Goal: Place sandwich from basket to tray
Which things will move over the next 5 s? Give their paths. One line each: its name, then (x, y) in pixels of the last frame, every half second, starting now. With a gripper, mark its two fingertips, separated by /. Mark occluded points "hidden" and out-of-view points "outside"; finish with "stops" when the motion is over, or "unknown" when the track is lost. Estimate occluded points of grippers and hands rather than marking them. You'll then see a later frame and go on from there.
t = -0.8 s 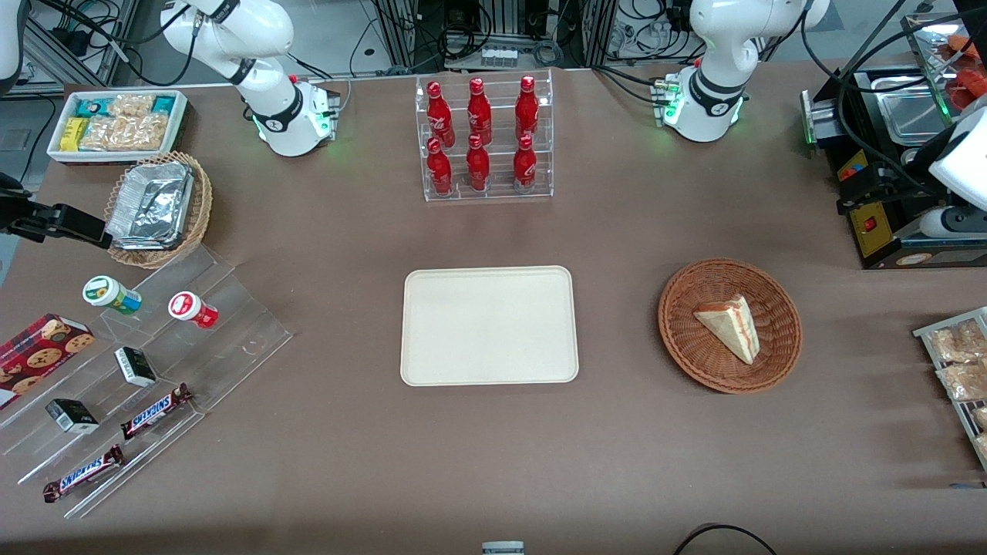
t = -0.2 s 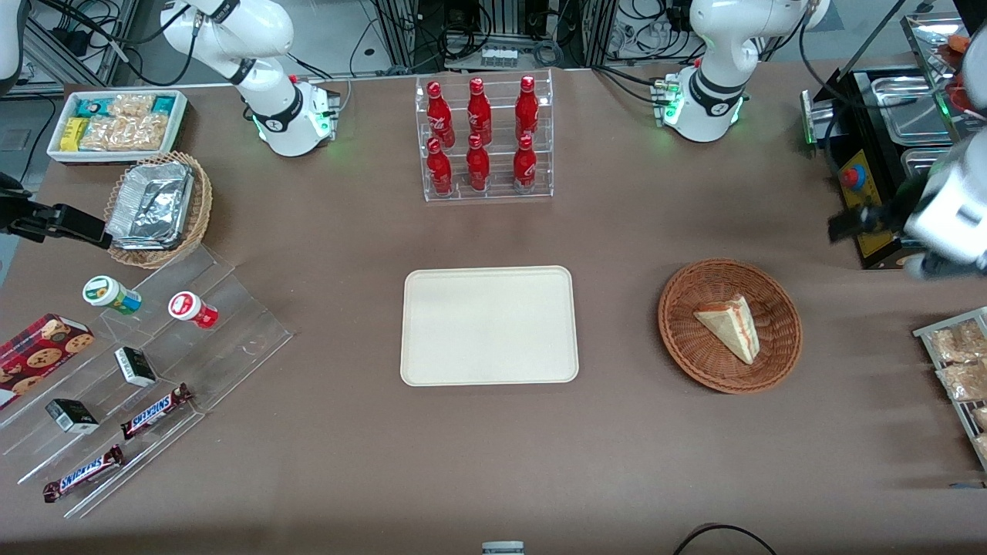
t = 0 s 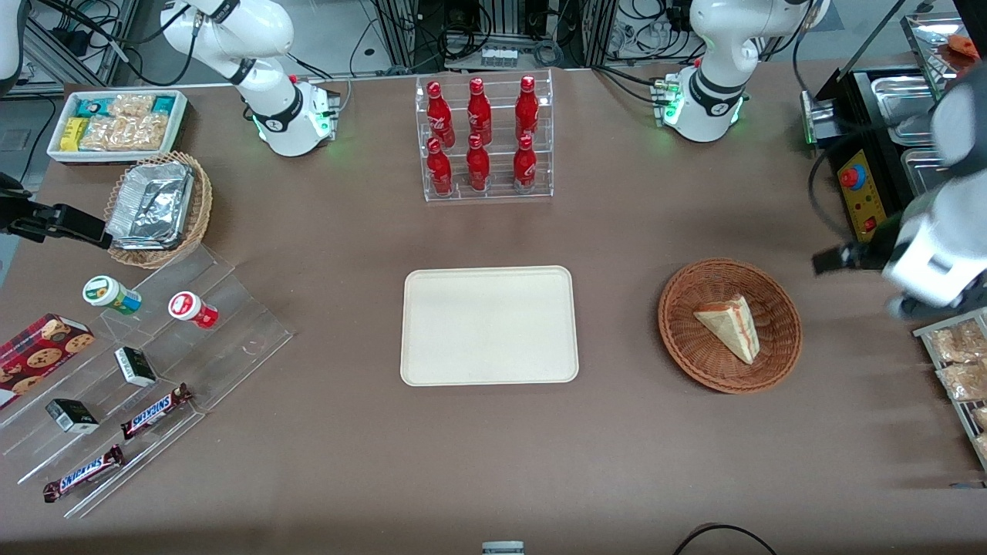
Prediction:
triangular sandwich: (731, 325) (731, 325) (731, 325) (731, 325) (732, 327) (738, 332) (700, 316) (596, 305) (545, 308) (515, 314) (490, 318)
gripper: (817, 271)/(875, 260) (767, 333)/(808, 310) (722, 332)/(754, 307) (719, 320)/(750, 296) (723, 318)/(743, 302) (735, 322)/(742, 316) (707, 295)/(714, 291) (590, 271)/(598, 270) (515, 269)/(522, 269) (500, 280)/(507, 280) (487, 294)/(494, 294)

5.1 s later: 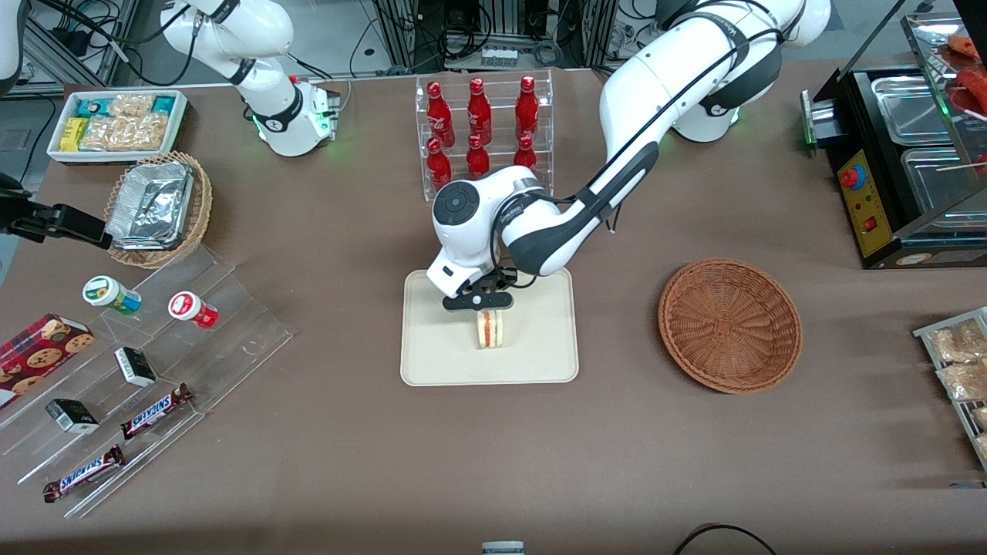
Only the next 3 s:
gripper: (486, 295)/(493, 294) (480, 300)/(498, 298) (522, 297)/(571, 282) (650, 269)/(706, 250) (772, 259)/(833, 243) (861, 243)/(926, 232) (897, 200)/(966, 194)

